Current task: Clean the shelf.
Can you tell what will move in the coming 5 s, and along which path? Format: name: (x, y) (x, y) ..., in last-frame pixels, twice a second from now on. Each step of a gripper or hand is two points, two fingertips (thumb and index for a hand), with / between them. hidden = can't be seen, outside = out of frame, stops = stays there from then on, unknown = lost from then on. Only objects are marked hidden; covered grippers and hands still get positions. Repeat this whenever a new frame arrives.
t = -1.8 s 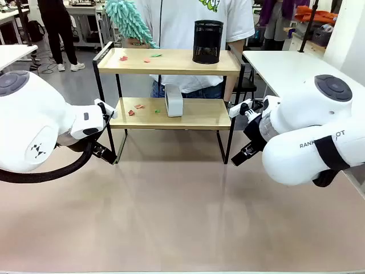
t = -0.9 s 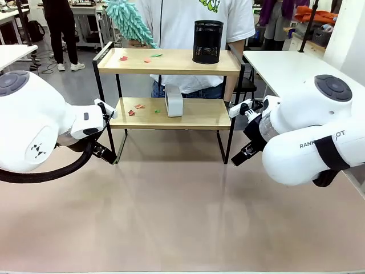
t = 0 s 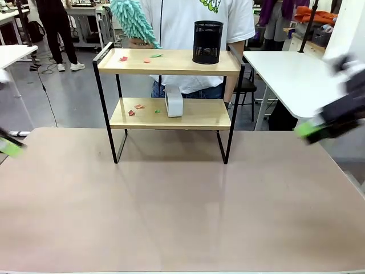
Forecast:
turquoise duster: (125, 10) (120, 9) (96, 13) (75, 41) (71, 49) (71, 50) (70, 52) (68, 50) (67, 48) (67, 46) (67, 45)
hand on the left: (132, 34)/(145, 43) (129, 34)/(141, 42) (112, 33)/(119, 43) (101, 37)/(99, 51) (98, 38)/(95, 53) (97, 38)/(95, 54) (97, 39)/(94, 55) (95, 36)/(92, 53) (94, 34)/(91, 51) stops
robot's left gripper: (21, 157)/(27, 151) outside outside outside outside outside outside outside/(3, 70) (17, 21)/(24, 59) (34, 20)/(40, 59) (44, 33)/(46, 48)
robot's right gripper: (306, 146)/(299, 135) outside outside outside stops

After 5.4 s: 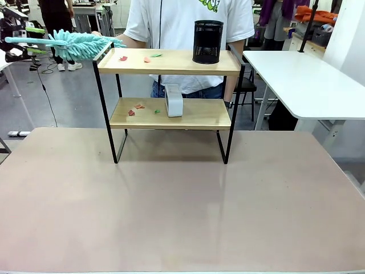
turquoise duster: (67, 44) (66, 44) (45, 35) (11, 36) (8, 89) (10, 126) (9, 120) (9, 119) (8, 102) (7, 73) (8, 9)
black mesh pen holder: (208, 42) (208, 42) (208, 42) (208, 42) (208, 42) (208, 42) (208, 42) (210, 22) (209, 7) (205, 3) (201, 3)
hand on the left: (92, 33)/(90, 49) (91, 29)/(90, 47) (91, 45)/(91, 64) (108, 89)/(109, 102) (132, 106)/(129, 115) (131, 106)/(127, 115) (141, 106)/(138, 115) (154, 107)/(150, 116) (154, 107)/(150, 116) (148, 106)/(144, 115) (144, 106)/(141, 115)
hand on the right: (220, 119)/(223, 128) (220, 119)/(223, 128) (219, 119)/(222, 128) (216, 116)/(219, 125) (212, 113)/(215, 123) (212, 114)/(215, 123) (220, 46)/(236, 50) (211, 2)/(232, 1) (199, 2)/(215, 2) (195, 1)/(205, 4) (192, 1)/(202, 3)
robot's left gripper: (45, 32)/(47, 51) (48, 40)/(48, 45) (40, 39)/(41, 44) outside outside outside outside outside outside outside outside

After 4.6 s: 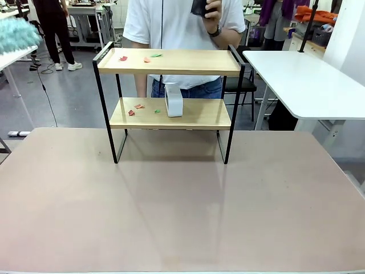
turquoise duster: (6, 38) (9, 2) (6, 1) (34, 13) (70, 34) (96, 40) (94, 45) (101, 51) (101, 64) (89, 75) (87, 77)
black mesh pen holder: (205, 1) (200, 3) (197, 1) (206, 1) (212, 1) stops
red paper scrap: (123, 58) (123, 58) (123, 58) (123, 58) (123, 58) (123, 58) (123, 58) hidden hidden (125, 235) (131, 253)
orange paper scrap: (147, 60) (147, 60) (147, 60) (147, 60) (147, 60) (147, 60) (147, 60) (147, 60) (166, 84) (178, 162) (180, 180)
green paper scrap: (156, 55) (156, 55) (156, 55) (156, 55) (156, 55) (156, 55) (156, 55) (156, 55) (175, 71) (187, 166) (189, 188)
hand on the left: (145, 106)/(141, 115) (144, 106)/(140, 115) (144, 106)/(140, 115) (154, 106)/(150, 115) (160, 106)/(157, 115) (162, 106)/(159, 115) (163, 106)/(159, 115) (163, 106)/(159, 115) (163, 106)/(159, 115) outside outside
hand on the right: (196, 1)/(206, 1) (190, 1)/(201, 4) (188, 1)/(196, 5) (197, 1)/(205, 4) (202, 1)/(210, 5) (205, 1)/(214, 5) stops
robot's left gripper: outside outside outside outside (45, 51)/(42, 55) (83, 58)/(80, 60) (83, 61)/(80, 63) (89, 70)/(86, 72) (79, 81)/(77, 83) (14, 86)/(17, 88) (9, 84)/(12, 86)

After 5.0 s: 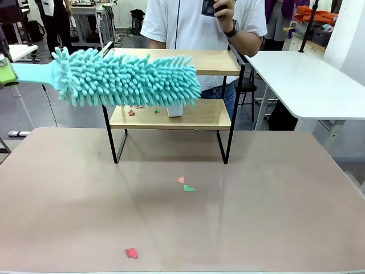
turquoise duster: (87, 77) (31, 54) (18, 69) (23, 86) (23, 85) (23, 85) (22, 84) (17, 81) (21, 104) (24, 127) (30, 146)
black mesh pen holder: (215, 1) (213, 3) (212, 26) (211, 41) stops
white rounded box: (174, 100) (174, 100) (174, 100) (174, 100) (177, 87) (181, 65) (185, 40) (184, 6) (190, 6) (196, 7) (201, 7)
hand on the left: outside (160, 106)/(156, 115) (159, 106)/(156, 115) (158, 106)/(155, 115) (156, 106)/(153, 115) (154, 106)/(150, 115) (151, 106)/(147, 115) (145, 106)/(141, 115) (151, 106)/(147, 115) (156, 106)/(153, 115) (161, 106)/(158, 115)
hand on the right: (205, 1)/(214, 5) (203, 1)/(216, 4) (199, 20)/(223, 18) (191, 33)/(207, 29) (187, 37)/(191, 37) (186, 42)/(186, 47) (185, 38)/(181, 46) (180, 1)/(175, 3) (186, 1)/(180, 3) (192, 1)/(186, 2) (198, 1)/(191, 2)
robot's left gripper: (9, 84)/(12, 86) outside outside (20, 95)/(18, 99) (8, 88)/(7, 92) (9, 88)/(8, 93) (9, 88)/(8, 93) (6, 86)/(5, 90) outside outside outside

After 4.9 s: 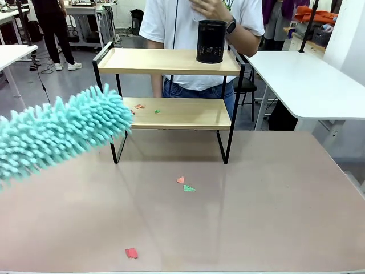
turquoise duster: (27, 146) (40, 147) (53, 147) (75, 132) (103, 117) (115, 114) (123, 113) (131, 121) (140, 131) (135, 144) (121, 160)
small green paper scrap: (157, 111) (157, 111) (157, 111) (157, 111) (157, 111) (157, 111) (157, 111) (164, 114) (174, 118) (181, 135) (186, 161)
robot's left gripper: outside outside outside (48, 167)/(45, 168) (92, 145)/(88, 147) (112, 147)/(108, 148) (123, 146)/(119, 147) (125, 148)/(121, 149) (130, 155)/(127, 156) (119, 186)/(116, 185) (83, 195)/(82, 193)

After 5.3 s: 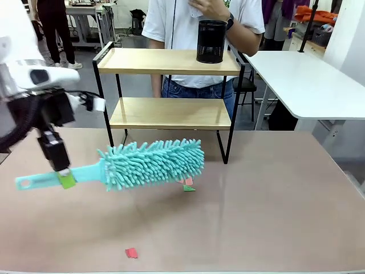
turquoise duster: (113, 170) (65, 138) (16, 106) (7, 100) (8, 101) (9, 97) (9, 76) (9, 55) (9, 34) (9, 13) (24, 25)
white rounded box: (199, 5) (190, 36) (182, 68) (180, 82) (179, 92) (178, 100) stops
hand on the right: (196, 1)/(189, 1) (186, 31)/(180, 37) (175, 62)/(172, 72) (184, 79)/(183, 89) (197, 91)/(200, 101) (209, 103)/(214, 111) (214, 108)/(220, 117) (220, 114)/(225, 123) (226, 120)/(230, 128) (232, 126)/(236, 134) (234, 128)/(238, 136)
robot's left gripper: (72, 189)/(71, 188) outside outside (9, 111)/(8, 115) outside outside outside outside outside outside outside
robot's right gripper: outside outside outside outside outside outside outside (320, 92)/(336, 53) (324, 89)/(341, 50) (324, 89)/(340, 50) (308, 89)/(321, 50)

